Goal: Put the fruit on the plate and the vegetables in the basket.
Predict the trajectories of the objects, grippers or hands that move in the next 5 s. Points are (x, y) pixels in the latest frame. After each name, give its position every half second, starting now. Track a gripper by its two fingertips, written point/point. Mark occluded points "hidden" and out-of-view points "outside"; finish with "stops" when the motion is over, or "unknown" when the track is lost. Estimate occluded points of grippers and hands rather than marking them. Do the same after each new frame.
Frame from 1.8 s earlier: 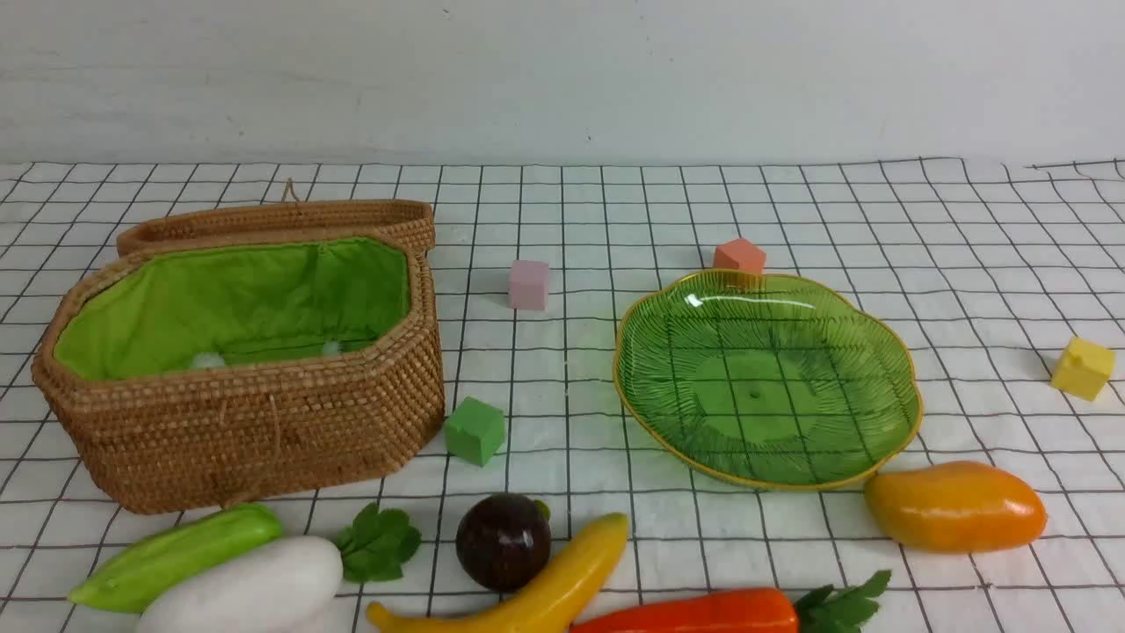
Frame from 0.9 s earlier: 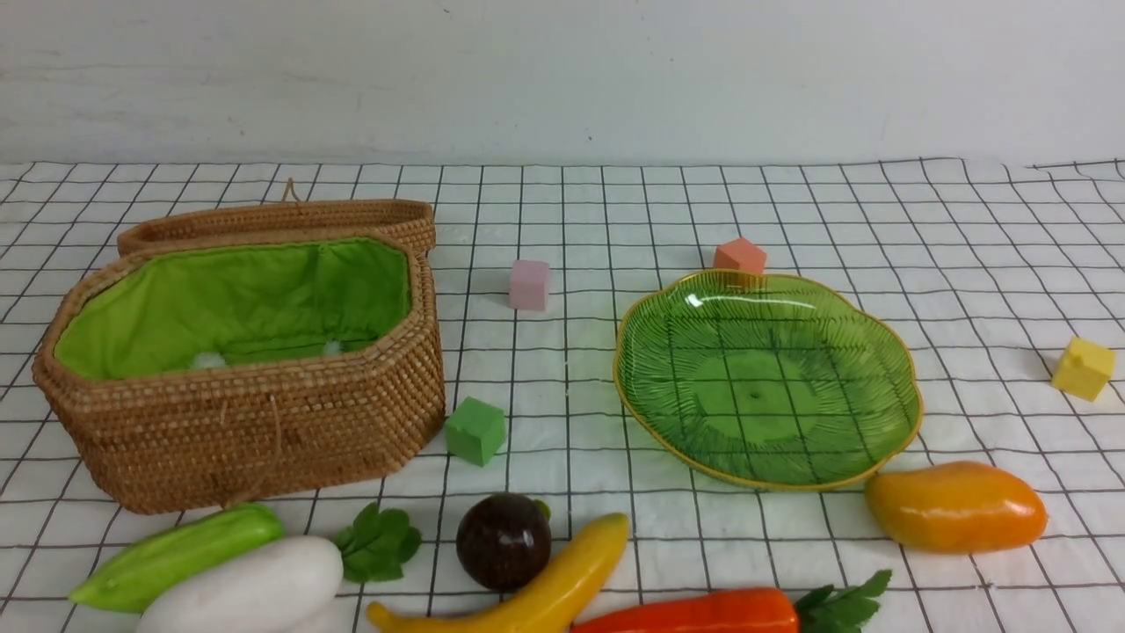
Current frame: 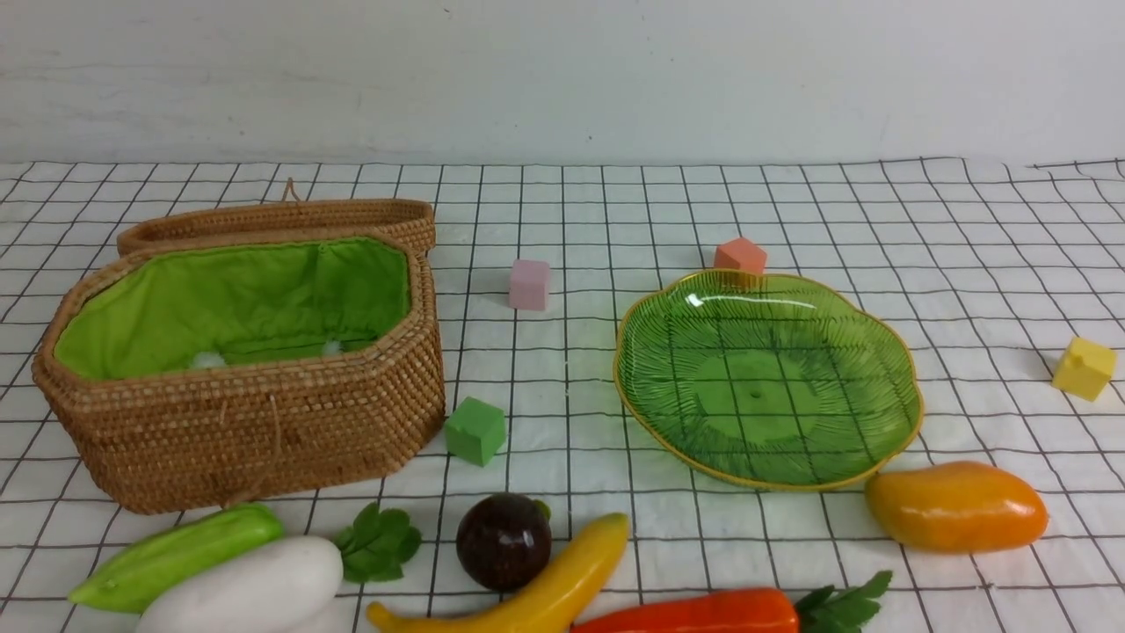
orange mango: (954, 506) (954, 506) (954, 506) (954, 506) (968, 523) (976, 507) (888, 361) (787, 327) (763, 347) (771, 344) (774, 347)
carrot with green leaves: (721, 617) (721, 617) (721, 617) (721, 617) (721, 617) (721, 617) (721, 617) (721, 617) (721, 617) (717, 622) (680, 588)
robot's right gripper: outside outside outside (964, 407)/(1014, 393) (953, 516)/(974, 446) (951, 568)/(963, 514) (784, 276)/(831, 256) (755, 313)/(813, 301) (776, 362)/(799, 310) outside/(728, 627) outside

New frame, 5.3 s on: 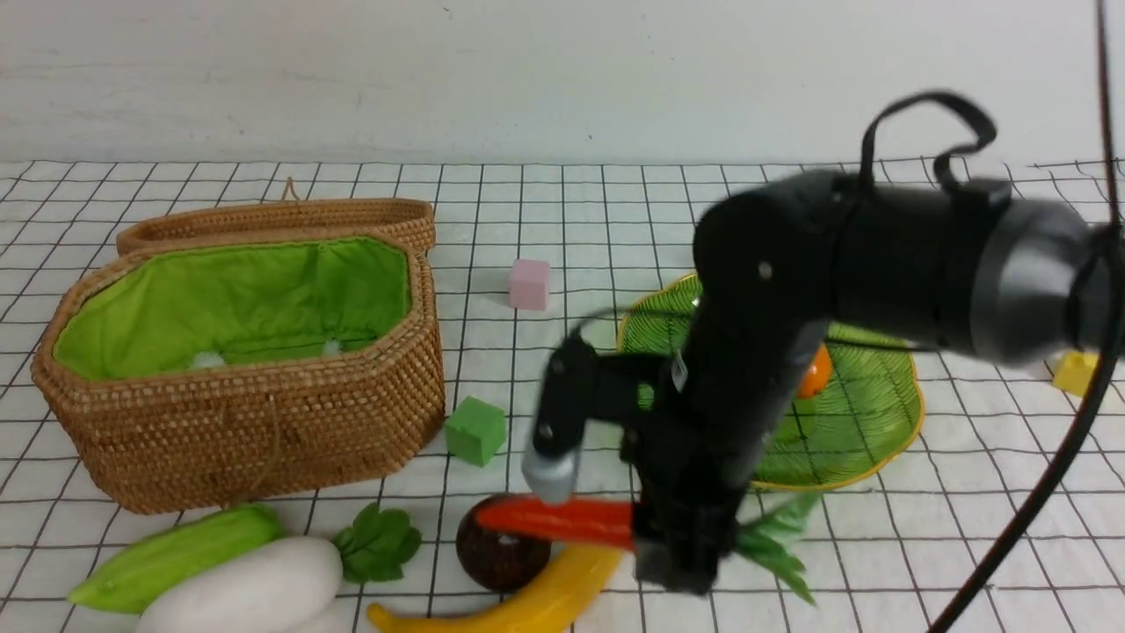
carrot with green leaves: (633, 526) (408, 340) (253, 254) (205, 318) (195, 331) stops
dark purple mangosteen: (503, 540) (503, 540) (503, 540) (503, 540) (503, 540) (493, 538) (488, 530) (571, 447) (708, 316) (675, 328) hidden
robot's right gripper: (645, 591)/(644, 535) (253, 172)/(292, 135) (239, 268)/(292, 223) (360, 383)/(374, 296) (495, 535)/(533, 465) (495, 599)/(532, 535) (489, 594)/(521, 543) (513, 506)/(551, 458) (689, 363)/(738, 349) (679, 352)/(750, 337) (634, 578)/(605, 498)

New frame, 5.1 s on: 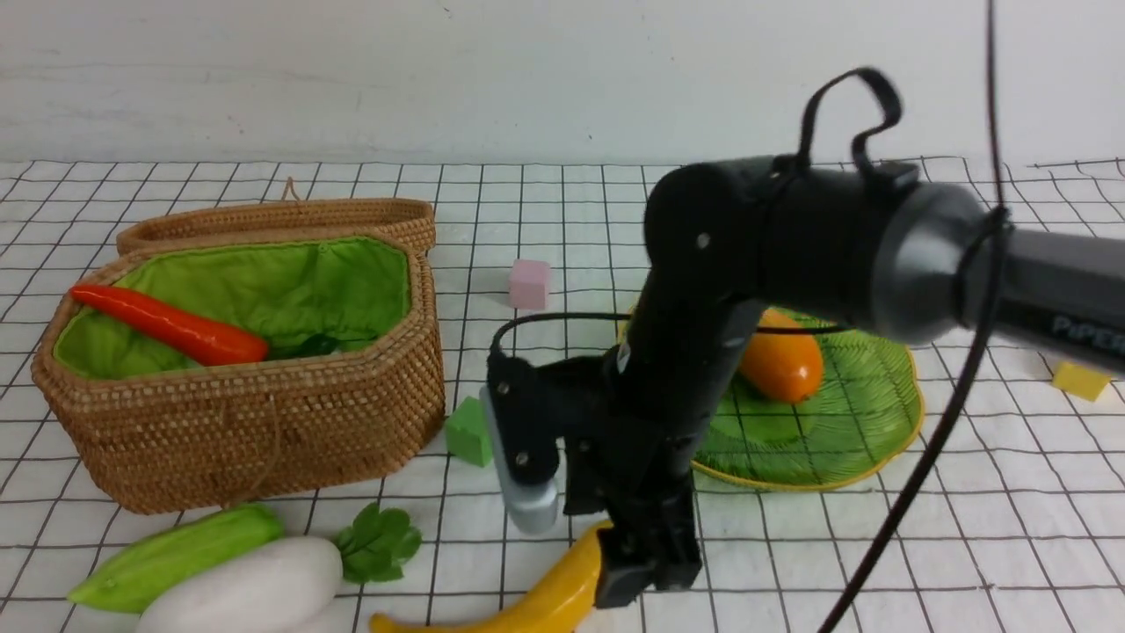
yellow banana: (533, 601) (628, 493) (717, 400) (746, 409) stops
robot's right gripper: (608, 604)/(576, 523) outside/(577, 617) (745, 448)/(746, 415) (772, 444)/(789, 383) (1097, 143)/outside outside outside outside outside stops

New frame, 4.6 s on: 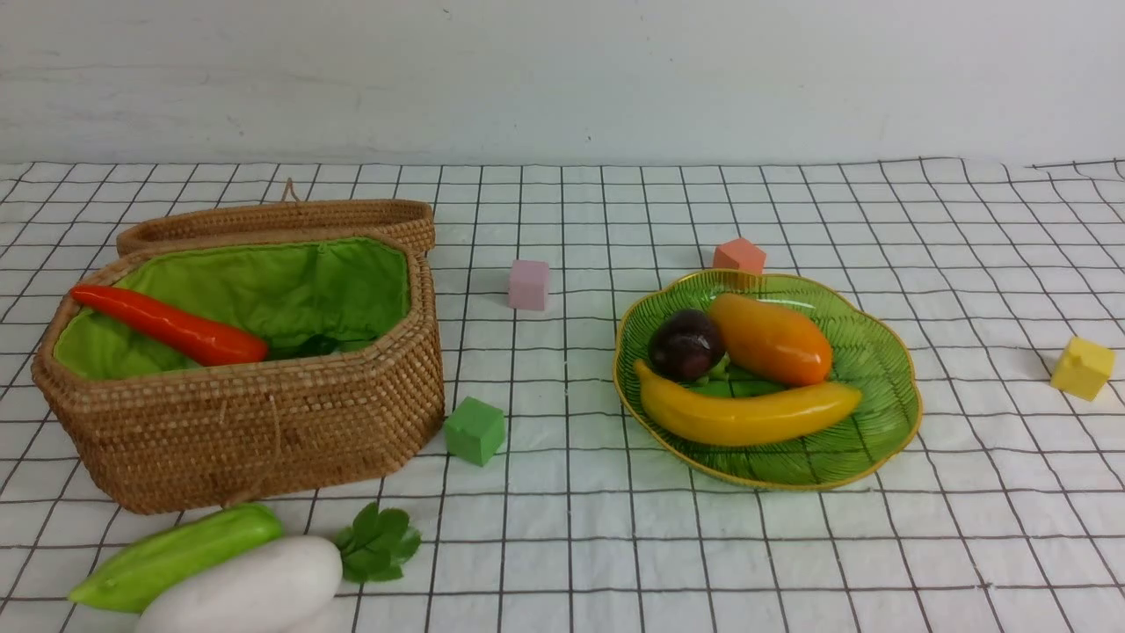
white radish with leaves: (267, 584) (267, 584) (267, 584) (267, 584) (267, 584) (265, 562) (253, 457) (211, 237) (262, 353) (272, 376) hidden
green gourd: (179, 559) (179, 559) (179, 559) (179, 559) (179, 559) (178, 559) (179, 566) (181, 561) (181, 561) (180, 569) (141, 450)
robot's left gripper: outside outside outside (89, 485)/(134, 492) (225, 519)/(301, 568) (260, 558)/(310, 609) (229, 417)/(279, 474) (178, 183)/(230, 243) (52, 301)/(135, 382) (172, 478)/(214, 546) (160, 476)/(190, 535)

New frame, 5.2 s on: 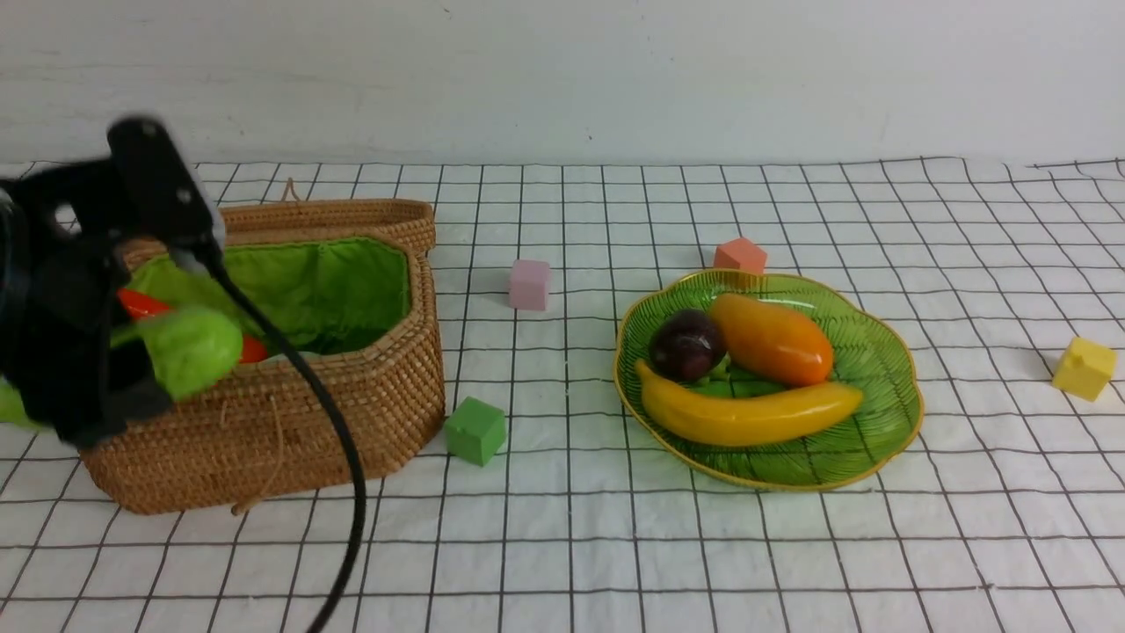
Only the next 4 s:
green gourd: (116, 368) (225, 324) hidden hidden hidden hidden hidden hidden hidden
robot's left gripper: (105, 328)/(139, 397) (227, 260)/(268, 307) (2, 291)/(98, 342) outside outside outside outside outside outside

